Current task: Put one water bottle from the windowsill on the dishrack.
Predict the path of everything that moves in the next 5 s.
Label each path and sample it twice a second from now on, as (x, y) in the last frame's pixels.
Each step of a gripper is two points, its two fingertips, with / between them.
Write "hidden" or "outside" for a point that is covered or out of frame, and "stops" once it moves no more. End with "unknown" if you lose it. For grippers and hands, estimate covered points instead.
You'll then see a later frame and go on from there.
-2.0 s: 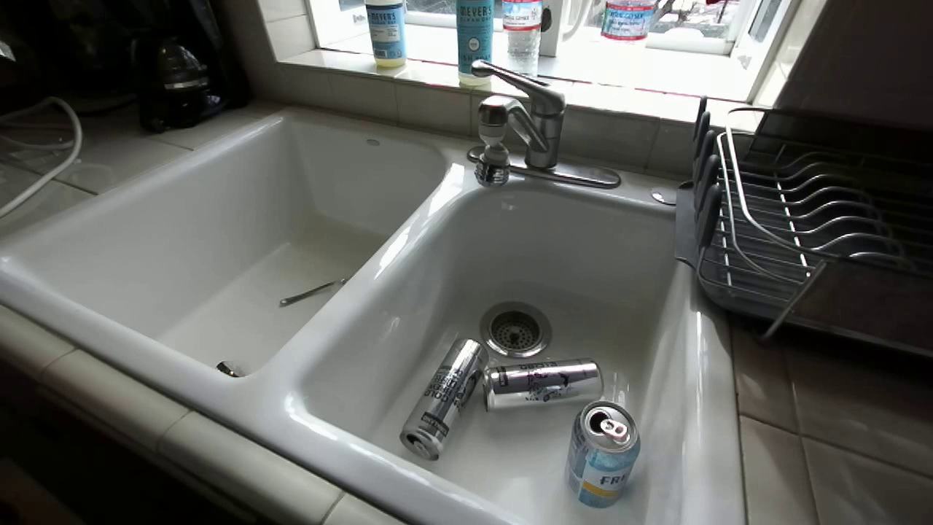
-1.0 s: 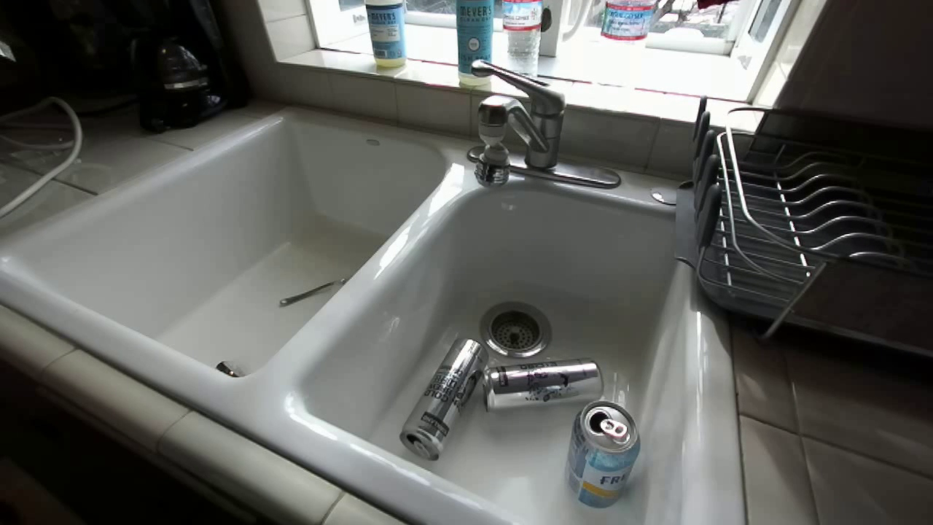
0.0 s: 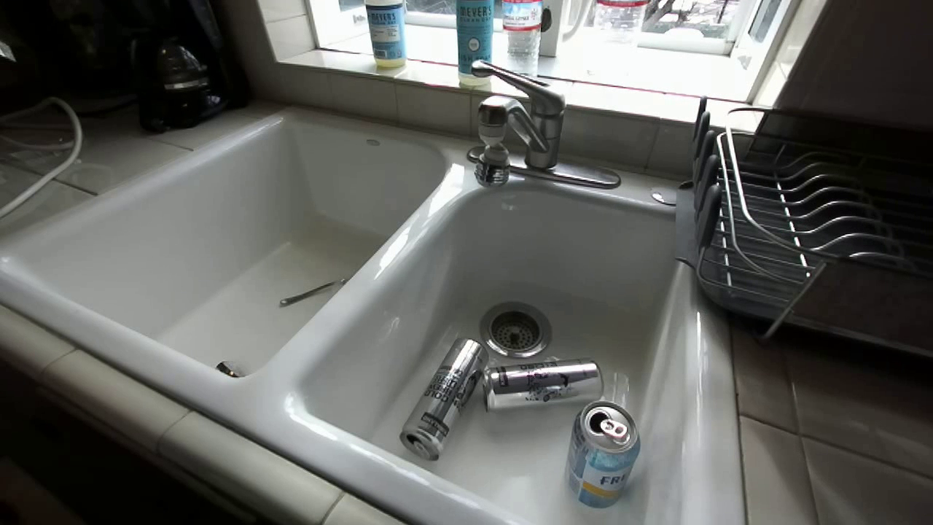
clear water bottle with red and blue label: (620, 12) (643, 17) (666, 23) (814, 18) (893, 23) (866, 26) (829, 35) (810, 57) (802, 75) (808, 88) (796, 88)
black robot gripper: outside outside outside outside outside outside outside outside outside (833, 3)/(875, 8) (812, 9)/(880, 19)

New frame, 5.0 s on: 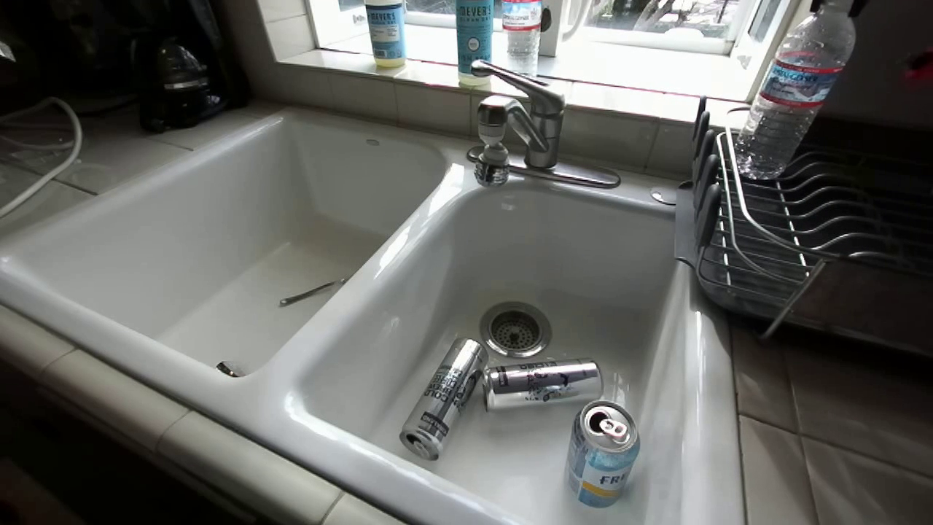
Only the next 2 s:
black robot gripper: (812, 9)/(880, 19) (796, 9)/(874, 21) (780, 9)/(868, 23) (767, 9)/(863, 25) outside

